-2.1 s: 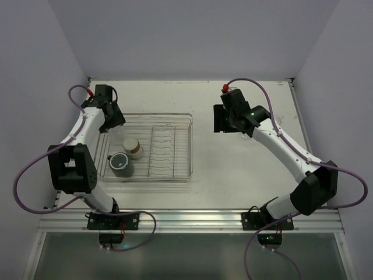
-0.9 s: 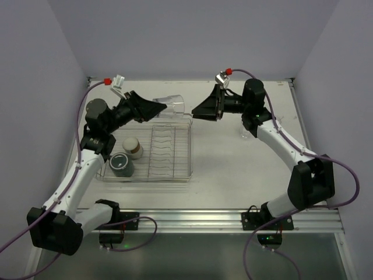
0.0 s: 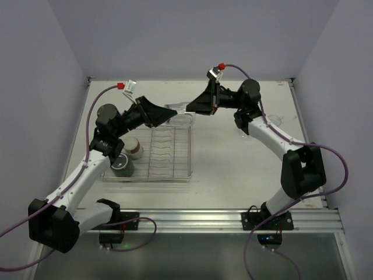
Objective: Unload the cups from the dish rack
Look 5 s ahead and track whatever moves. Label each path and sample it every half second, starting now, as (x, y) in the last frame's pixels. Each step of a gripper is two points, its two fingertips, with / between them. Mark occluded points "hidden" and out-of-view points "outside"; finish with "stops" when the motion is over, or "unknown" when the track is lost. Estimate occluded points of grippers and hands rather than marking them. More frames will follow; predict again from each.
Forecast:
clear plastic tumbler: (180, 114) (196, 112) (220, 113) (249, 121) stops
robot's left gripper: (172, 111)/(176, 112) (170, 113)/(178, 113) (137, 110)/(154, 104) (137, 116)/(155, 109) (138, 118)/(156, 113) (138, 119)/(156, 113) (136, 124)/(155, 118) (127, 127)/(148, 122) (119, 134)/(141, 129) (118, 142)/(139, 138) (118, 148)/(138, 144)
robot's right gripper: (186, 107)/(186, 109) (187, 109)/(187, 109) (218, 106)/(218, 106) (244, 113)/(244, 113) (246, 110)/(246, 110) (246, 112)/(246, 112) (245, 117)/(245, 117) (243, 119)/(246, 119) (239, 113)/(248, 115) (217, 126)/(229, 126) (215, 125)/(227, 124)

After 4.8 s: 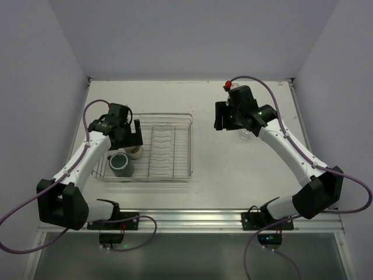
cream cup with brown band: (133, 148) (133, 148) (133, 148) (133, 148) (133, 141) (142, 109) (169, 116) (177, 111) (178, 112) (187, 109) (227, 116)
robot's left gripper: (119, 148)/(140, 144) (120, 147)/(140, 144) (121, 148)/(141, 146) (123, 147)/(140, 145) (123, 143)/(138, 141) (127, 107)/(143, 105) (159, 117)/(168, 116) (168, 111)/(173, 111) (170, 113)/(175, 113) (165, 113)/(173, 113) (130, 111)/(148, 106)
robot's right gripper: (215, 126)/(228, 125) (215, 126)/(227, 125) (214, 126)/(227, 125) (214, 127)/(227, 126) (214, 126)/(227, 126) (202, 118)/(214, 118) (201, 113)/(204, 118) (199, 107)/(197, 111) (186, 110)/(184, 113) (185, 110)/(185, 110) (226, 109)/(226, 109)

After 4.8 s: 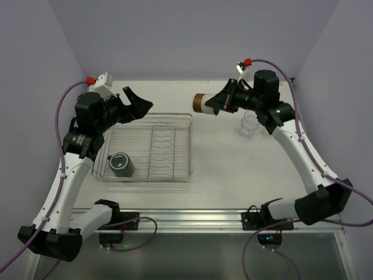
cream cup with brown band: (206, 104) (262, 139) (274, 148) stops
robot's left gripper: (135, 107)/(152, 103) (129, 116)/(148, 111) (130, 117)/(149, 114) (130, 120)/(149, 117) (128, 121)/(148, 119) (127, 124)/(147, 121) (115, 132)/(136, 127) (108, 149)/(129, 141) (110, 165)/(130, 156) (110, 168)/(130, 158) (109, 170)/(129, 160)
robot's right gripper: (207, 103)/(207, 103) (257, 144)/(257, 144) (268, 148)/(268, 148) (267, 143)/(267, 143) (267, 144)/(267, 144) (266, 144)/(267, 144) (258, 139)/(272, 145) (244, 129)/(263, 135) (239, 127)/(258, 133) (235, 128)/(254, 133) (233, 128)/(252, 133)

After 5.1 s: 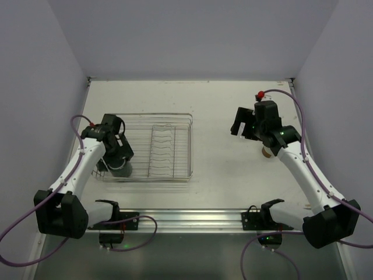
dark grey-green mug: (119, 165) (119, 165) (119, 165) (119, 165) (119, 162) (119, 155) (125, 145) (135, 134) (147, 128) (156, 129) (160, 125)
robot's left gripper: (108, 170)/(128, 160) (108, 168)/(128, 159) (109, 169)/(129, 160) (109, 169)/(128, 160) (109, 167)/(128, 159) (108, 156)/(128, 148) (113, 147)/(132, 138) (124, 134)/(141, 126) (137, 129)/(151, 125) (147, 130)/(157, 127) (151, 126)/(159, 123)
robot's right gripper: (232, 128)/(252, 133) (232, 129)/(251, 133) (232, 129)/(251, 133) (232, 129)/(251, 133) (232, 129)/(251, 133) (231, 130)/(250, 134) (227, 128)/(246, 132) (217, 122)/(235, 125) (203, 122)/(217, 123) (190, 122)/(196, 123) (176, 125)/(179, 126)

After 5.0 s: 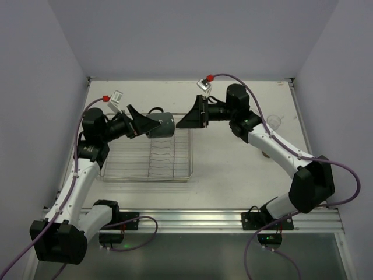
dark grey-green mug: (160, 125) (162, 128) (163, 126) (163, 127) (163, 126) (163, 128) (165, 128) (171, 127) (186, 121) (214, 125) (249, 143)
robot's left gripper: (151, 126)/(159, 123) (154, 132)/(160, 125) (155, 130)/(160, 122) (157, 131)/(159, 122) (158, 131)/(159, 122) (160, 134)/(159, 125) (161, 133)/(158, 128) (162, 137)/(159, 134) (162, 138)/(161, 138) (153, 130)/(161, 128) (146, 134)/(158, 129)
robot's right gripper: (176, 125)/(179, 126) (174, 126)/(176, 125) (173, 130)/(176, 128) (167, 133)/(167, 131) (165, 131)/(165, 131) (164, 133)/(164, 133) (167, 133)/(167, 133) (173, 133)/(173, 133) (184, 126)/(184, 125) (211, 123)/(212, 123) (240, 144)/(240, 144)

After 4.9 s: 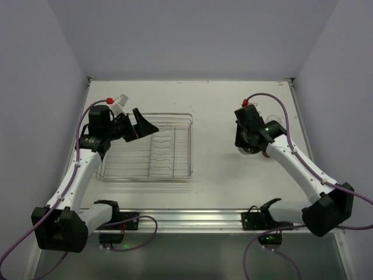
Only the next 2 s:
dark grey-green mug: (249, 143) (245, 148) (242, 151) stops
robot's right gripper: (239, 143)/(240, 143) (236, 149)/(236, 149) (232, 151)/(233, 151) (231, 151)/(233, 151) (226, 145)/(246, 147)

